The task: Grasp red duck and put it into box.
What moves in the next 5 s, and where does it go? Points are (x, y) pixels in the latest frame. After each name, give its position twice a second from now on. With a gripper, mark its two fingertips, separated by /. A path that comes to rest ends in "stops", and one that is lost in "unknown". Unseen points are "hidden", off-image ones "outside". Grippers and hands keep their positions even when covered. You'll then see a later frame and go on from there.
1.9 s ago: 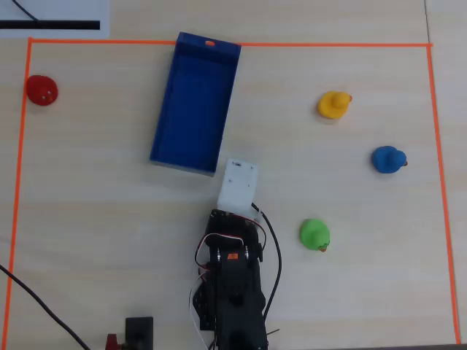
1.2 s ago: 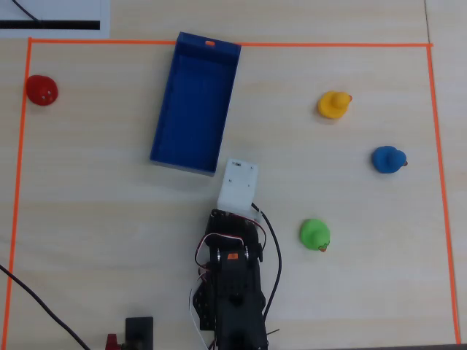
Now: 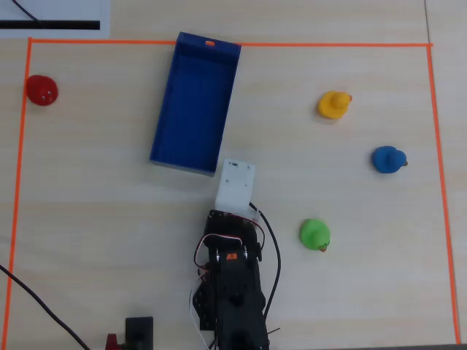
gripper: (226, 215)/(226, 215) (233, 170)/(230, 169) (185, 101)/(170, 102) (156, 96)/(129, 106) (104, 105)/(77, 120) (80, 97)/(54, 111) (70, 97)/(43, 113) (56, 92)/(29, 109) (43, 86)/(18, 104) (51, 73)/(27, 90) (48, 75)/(25, 92)

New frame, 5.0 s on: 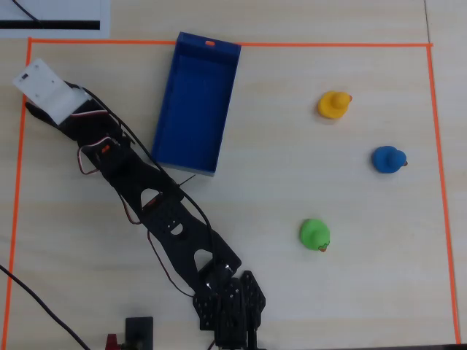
red duck: hidden hidden hidden hidden hidden hidden (150, 53) (171, 93) (183, 107) (185, 116) (186, 124)
gripper: (48, 75)/(26, 93) (46, 73)/(23, 91) (45, 75)/(27, 90) (45, 76)/(39, 80) (66, 46)/(60, 50) (120, 27)/(113, 29) (165, 43)/(158, 43) (180, 90)/(174, 90) (196, 102)/(184, 101) (197, 100)/(187, 100) (208, 147)/(208, 147)

